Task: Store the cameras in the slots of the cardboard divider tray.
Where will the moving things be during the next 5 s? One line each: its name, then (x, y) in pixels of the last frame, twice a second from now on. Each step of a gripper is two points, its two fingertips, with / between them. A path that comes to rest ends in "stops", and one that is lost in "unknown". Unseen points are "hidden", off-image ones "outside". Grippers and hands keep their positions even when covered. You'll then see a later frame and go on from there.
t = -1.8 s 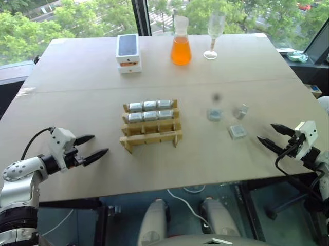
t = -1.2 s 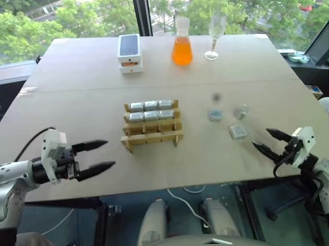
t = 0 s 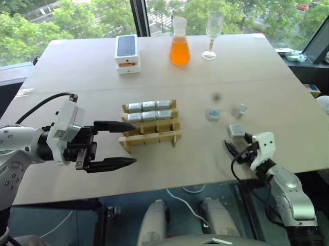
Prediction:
silver wrapped camera: (236, 132) (231, 130) (209, 133) (180, 133) (165, 132) (164, 132) (120, 131) (126, 121) (135, 118) (136, 123) (136, 125)
left gripper: (136, 128)/(137, 160) (136, 129)/(139, 159) (145, 119)/(149, 145) (156, 117)/(161, 139) (162, 124)/(166, 140) (160, 127)/(164, 135) (117, 126)/(121, 135) (123, 117)/(127, 126) (131, 114)/(135, 123) (132, 118)/(136, 127) (132, 120)/(136, 129)
right gripper: (243, 133)/(224, 140) (237, 129)/(222, 135) (212, 127)/(208, 139) (180, 126)/(184, 140) (163, 126)/(170, 140) (162, 123)/(167, 147) (212, 134)/(206, 158) (218, 137)/(214, 160) (222, 133)/(215, 159) stops

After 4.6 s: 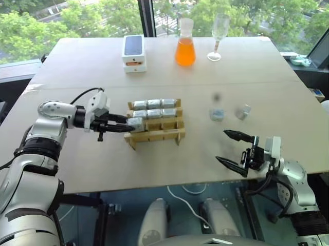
silver wrapped camera: (136, 125) (136, 125) (138, 126) (137, 125) (135, 125) (133, 125) (131, 125) (128, 126) stops
silver wrapped camera: (245, 112) (245, 112) (245, 112) (245, 112) (245, 112) (243, 112) (239, 108) (223, 101) (183, 112) (142, 123) (143, 127)
cardboard divider tray: (155, 124) (155, 124) (155, 124) (154, 123) (152, 123) (151, 122) (149, 123) (146, 123) stops
left gripper: (132, 119)/(136, 129) (132, 120)/(136, 129) (137, 120)/(138, 131) (138, 116)/(143, 132) (139, 111)/(148, 132) (140, 108)/(153, 131) (141, 106)/(154, 130) (138, 115)/(150, 138) (120, 131)/(137, 151) (102, 147)/(124, 164) (102, 141)/(125, 159)
right gripper: (224, 131)/(215, 156) (223, 131)/(215, 157) (222, 131)/(214, 158) (230, 123)/(219, 141) (241, 113)/(226, 120) (246, 107)/(232, 108) (243, 105)/(233, 107) (228, 97)/(219, 98) (187, 107)/(178, 113) (145, 117)/(137, 128) (146, 120)/(143, 133)

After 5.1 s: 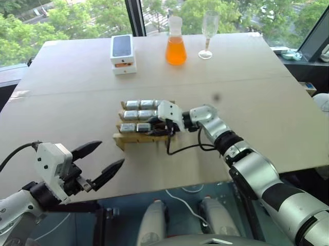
silver wrapped camera: hidden hidden (212, 114) (213, 114) (214, 115) (189, 111) (175, 111) (172, 112) (167, 112) (165, 124) (162, 125)
left gripper: (102, 141)/(125, 159) (112, 135)/(131, 154) (134, 114)/(143, 137) (140, 110)/(150, 134) (146, 106)/(156, 130) (168, 100)/(172, 122) (176, 102)/(178, 118) (172, 105)/(175, 115) (167, 106)/(170, 117) (166, 116)/(168, 127) (162, 118)/(164, 129)
right gripper: (146, 121)/(144, 134) (172, 90)/(166, 111) (221, 106)/(204, 115) (220, 108)/(206, 115) (218, 111)/(208, 115) (187, 103)/(188, 116) (169, 103)/(174, 120) (181, 108)/(180, 129) (205, 117)/(198, 141) (215, 125)/(211, 148) (217, 125)/(212, 148)

